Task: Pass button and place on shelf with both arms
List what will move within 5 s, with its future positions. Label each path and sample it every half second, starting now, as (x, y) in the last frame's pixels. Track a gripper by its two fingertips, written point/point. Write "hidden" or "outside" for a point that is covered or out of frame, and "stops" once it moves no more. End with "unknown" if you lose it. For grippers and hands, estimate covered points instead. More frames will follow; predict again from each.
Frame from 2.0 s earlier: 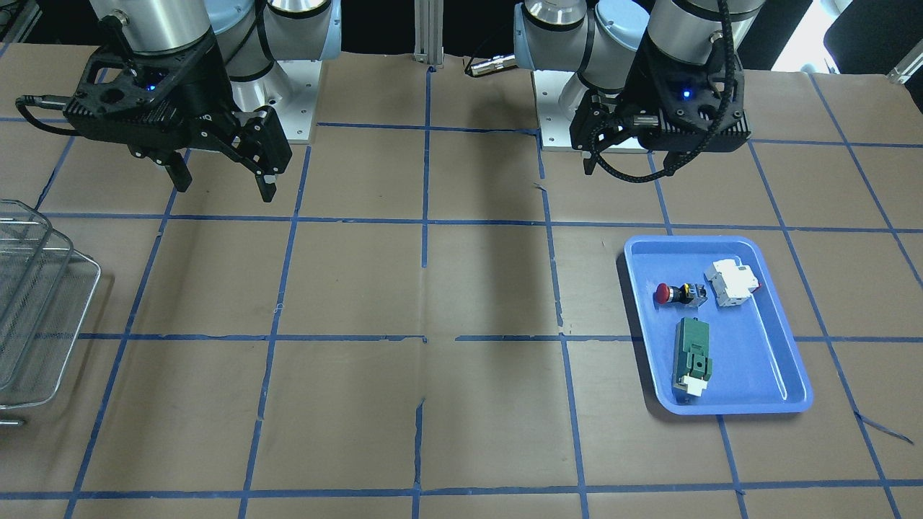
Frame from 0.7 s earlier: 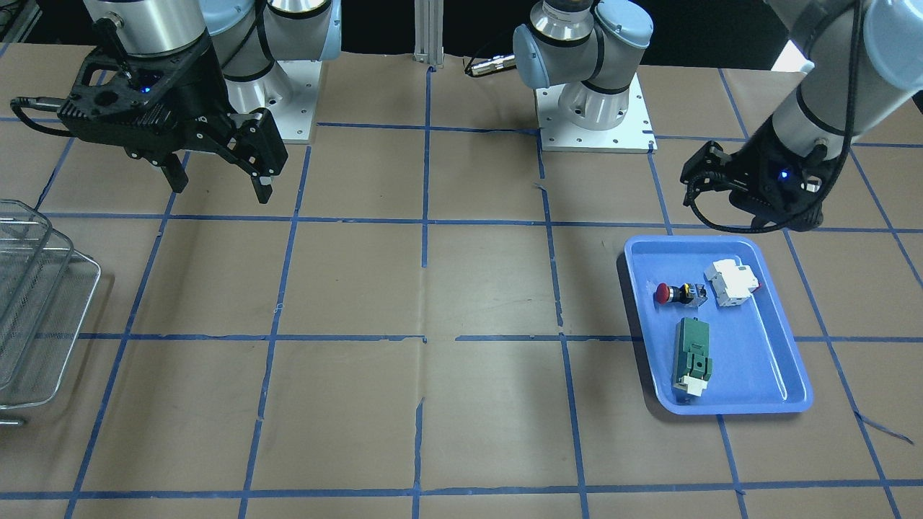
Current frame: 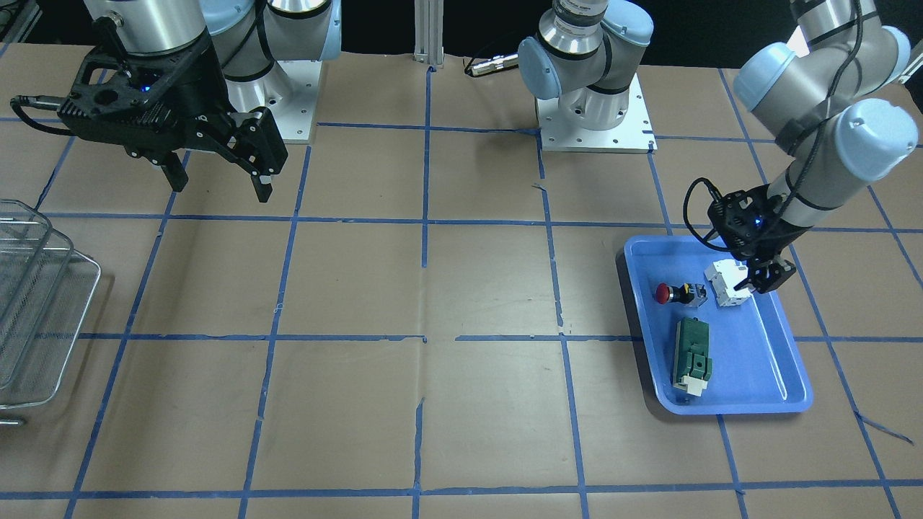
red push button: (681, 294) (681, 294) (681, 294) (681, 294) (681, 294) (683, 295) (686, 292) (681, 258) (533, 203) (448, 176) (372, 153)
robot's left gripper: (737, 285)/(709, 240) (715, 301)/(699, 256) (702, 309)/(687, 265) (692, 308)/(678, 267) (698, 311)/(682, 268) (696, 311)/(684, 276) (701, 303)/(694, 287) (696, 270)/(688, 253) (558, 219)/(552, 201) (434, 176)/(429, 159) (374, 151)/(369, 132)
robot's right gripper: (263, 197)/(186, 187) (264, 197)/(187, 187) (260, 198)/(183, 189) (189, 199)/(109, 189) (64, 194)/outside (4, 193)/outside (0, 197)/outside (46, 202)/(36, 217) (88, 196)/(90, 230) (129, 171)/(139, 219) (167, 146)/(180, 187)

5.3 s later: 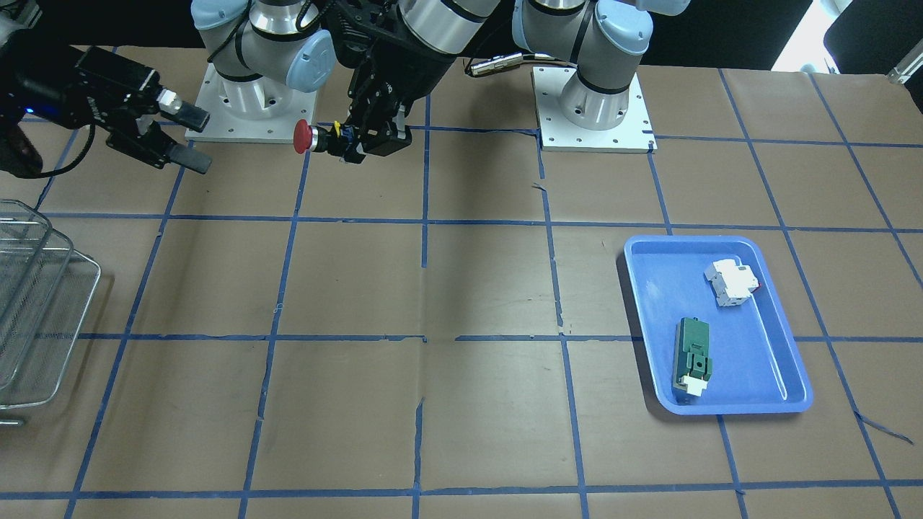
red push button: (323, 138) (317, 136) (312, 134) (309, 133) (308, 132) (306, 132) (305, 131) (263, 146) (202, 164) (75, 180) hidden
robot's left gripper: (348, 161)/(343, 142) (332, 161)/(328, 141) (333, 158)/(329, 139) (333, 155)/(329, 136) (333, 155)/(329, 136) (332, 154)/(329, 135) (332, 152)/(329, 132) (349, 159)/(337, 113) (482, 211)/(445, 158) (631, 235)/(572, 197) (663, 215)/(595, 198)
robot's right gripper: (209, 126)/(212, 165) (275, 112)/(265, 151) (282, 116)/(265, 149) (290, 115)/(271, 147) (306, 112)/(286, 144) (309, 117)/(296, 137) (308, 119)/(297, 135) (296, 121)/(284, 138) (206, 156)/(182, 169) (89, 176)/(54, 184) outside

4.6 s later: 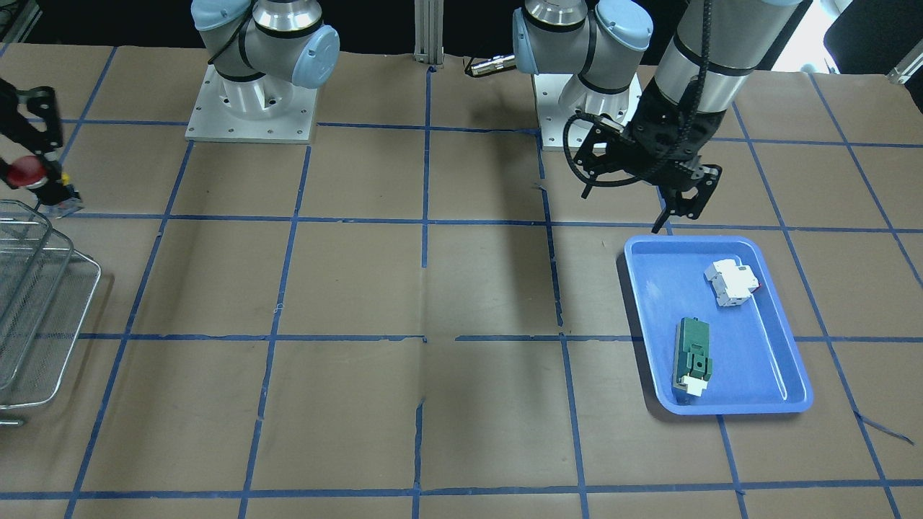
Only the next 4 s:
robot's left gripper: (648, 230)/(585, 198) (664, 210)/(597, 196) (660, 198)/(592, 193) (651, 183)/(584, 181) (649, 180)/(583, 178) (651, 179)/(584, 176) (657, 188)/(589, 186) (651, 182)/(584, 179) (652, 181)/(585, 178)
robot's right gripper: (60, 177)/(23, 186) outside outside outside outside (98, 174)/(28, 182) (229, 186)/(159, 191) (256, 184)/(187, 185) (258, 172)/(187, 174)

